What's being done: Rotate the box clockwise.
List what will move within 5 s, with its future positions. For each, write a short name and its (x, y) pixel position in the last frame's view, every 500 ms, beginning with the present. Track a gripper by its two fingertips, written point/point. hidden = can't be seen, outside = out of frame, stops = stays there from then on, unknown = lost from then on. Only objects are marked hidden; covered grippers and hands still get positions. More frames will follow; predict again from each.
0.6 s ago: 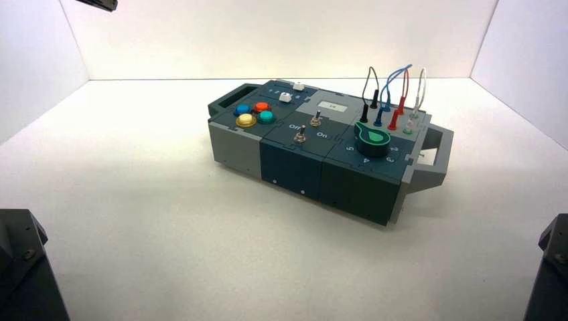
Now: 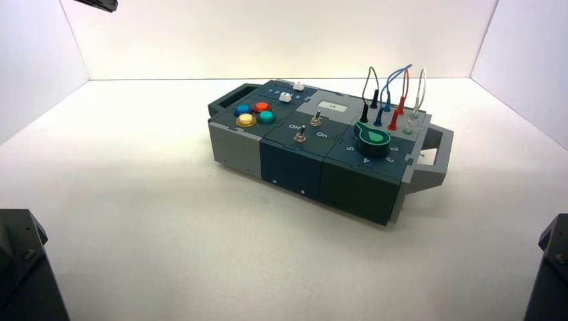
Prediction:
robot's left gripper: (98, 6)/(98, 6) (116, 41)/(116, 41) (162, 60)/(162, 60) (185, 91)/(185, 91) (197, 106)/(197, 106) (199, 108)/(199, 108) (200, 110)/(200, 110) stops
robot's right gripper: outside outside outside outside (499, 5)/(500, 5) (479, 56)/(479, 56) (464, 98)/(464, 98) (455, 117)/(456, 117) (440, 124)/(440, 124) (439, 127)/(439, 127) (438, 129)/(438, 129)

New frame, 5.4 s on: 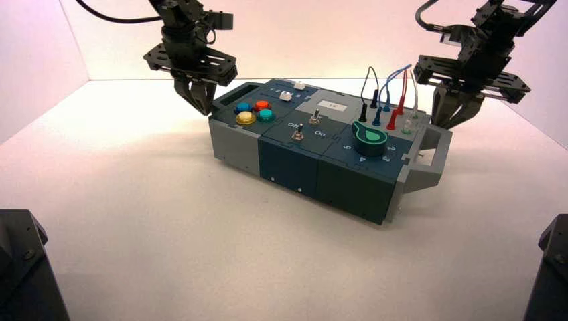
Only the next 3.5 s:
control box with buttons and wires: (326, 144) (324, 143) (319, 141) (316, 140) (312, 139) (310, 137) (308, 134) (307, 132)
robot's left gripper: (205, 110)/(205, 110) (214, 107)/(214, 107) (220, 102)/(220, 102) (229, 95)/(230, 95) (235, 91)/(235, 91) (241, 89)/(241, 89) (241, 88)/(241, 89) (209, 60)/(209, 60)
robot's right gripper: (438, 130)/(438, 130) (438, 138)/(438, 138) (430, 144)/(430, 144) (426, 155)/(426, 155) (416, 160)/(416, 160) (407, 165)/(407, 165) (408, 171)/(408, 171) (395, 124)/(396, 124)

